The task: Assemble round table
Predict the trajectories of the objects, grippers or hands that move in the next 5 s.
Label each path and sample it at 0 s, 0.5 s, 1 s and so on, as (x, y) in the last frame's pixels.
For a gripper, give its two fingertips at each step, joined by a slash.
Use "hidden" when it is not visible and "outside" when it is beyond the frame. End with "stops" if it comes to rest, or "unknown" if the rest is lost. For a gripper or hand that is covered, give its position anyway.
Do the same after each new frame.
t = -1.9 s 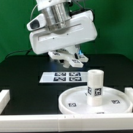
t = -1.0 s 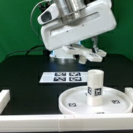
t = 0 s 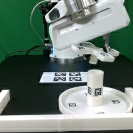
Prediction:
white cross-shaped table base: (96, 52) (98, 56) (97, 62) (96, 65) (96, 65) (96, 65) stops
gripper: (90, 58)/(105, 53) (92, 61)/(107, 56) (91, 67)/(106, 62) (91, 70)/(106, 66) (90, 70)/(105, 66) (81, 67)/(104, 62) (74, 59)/(98, 52) (72, 60)/(97, 55) (70, 59)/(95, 55) (70, 57)/(95, 52) (70, 55)/(94, 50)

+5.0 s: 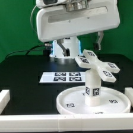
white cross-shaped table base: (97, 66) (97, 66) (97, 66) (97, 66) (96, 66) (96, 66) (96, 65) (96, 65) (93, 65) (89, 65) (85, 66)
white cylindrical table leg: (93, 88) (93, 88) (93, 88) (93, 88) (93, 88) (93, 88) (93, 88) (93, 88) (91, 88) (87, 88) (84, 88)
white round tabletop: (94, 103) (94, 103) (94, 103) (94, 103) (94, 103) (94, 103) (94, 103) (93, 103) (91, 103) (88, 103) (85, 103)
gripper: (70, 55)/(94, 50) (79, 54)/(100, 47) (84, 54)/(102, 47) (92, 60)/(107, 53) (98, 67)/(108, 59) (97, 69)/(107, 60) (91, 69)/(101, 59) (91, 70)/(101, 60) (89, 68)/(96, 62) (88, 68)/(95, 62) (77, 69)/(86, 63)

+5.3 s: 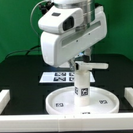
gripper: (76, 69)/(85, 63) (77, 69)/(85, 63) (73, 67)/(84, 63) (73, 67)/(86, 64) (65, 62)/(89, 55) (67, 63)/(89, 55) (72, 60)/(86, 51) (77, 60)/(80, 51) (82, 60)/(76, 52) (85, 61)/(71, 54) (84, 64)/(70, 57)

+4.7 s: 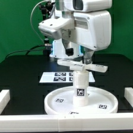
white cross-shaped table base: (82, 66) (82, 66) (81, 66) (81, 66) (80, 66) (80, 66) (81, 66) (79, 66) (78, 66) (77, 66) (77, 67)
white cylindrical table leg: (81, 88) (81, 88) (81, 88) (81, 88) (81, 88) (81, 88) (81, 88) (80, 88) (79, 88) (78, 88) (77, 88)
white round tabletop: (81, 103) (81, 103) (81, 102) (81, 102) (81, 102) (81, 102) (81, 102) (80, 103) (79, 103) (78, 103) (77, 103)
gripper: (85, 63)/(70, 56) (85, 64)/(71, 57) (85, 68)/(73, 60) (85, 68)/(72, 60) (84, 68)/(71, 60) (85, 66)/(72, 58) (88, 70)/(73, 61) (88, 72)/(73, 63) (83, 71)/(73, 65) (83, 71)/(74, 65) (75, 71)/(74, 64)

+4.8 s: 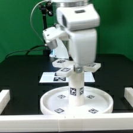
white cross-shaped table base: (76, 67) (77, 67) (77, 68) (77, 68) (79, 68) (83, 68) (91, 69) (95, 69) stops
white cylindrical table leg: (76, 88) (77, 88) (77, 88) (77, 88) (80, 88) (84, 88) (91, 88) (95, 88) stops
white round tabletop: (77, 103) (77, 103) (77, 103) (77, 103) (80, 102) (84, 103) (92, 102) (96, 102) (95, 102) stops
gripper: (79, 71)/(73, 64) (71, 72)/(76, 64) (70, 72)/(81, 66) (68, 72)/(84, 68) (69, 71)/(85, 69) (76, 71)/(90, 71) (87, 69)/(96, 72) (92, 69)/(98, 72) (91, 59)/(102, 61) (91, 56)/(105, 56) (91, 57)/(114, 55)

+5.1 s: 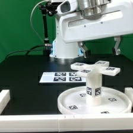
gripper: (90, 57)/(114, 55) (88, 58)/(113, 54) (91, 60)/(111, 55) (93, 61)/(106, 55) (98, 63)/(98, 57) (102, 66)/(93, 60) (100, 69)/(90, 63) (99, 71)/(90, 64) (97, 70)/(91, 65) (97, 70)/(91, 65) (91, 70)/(95, 65)

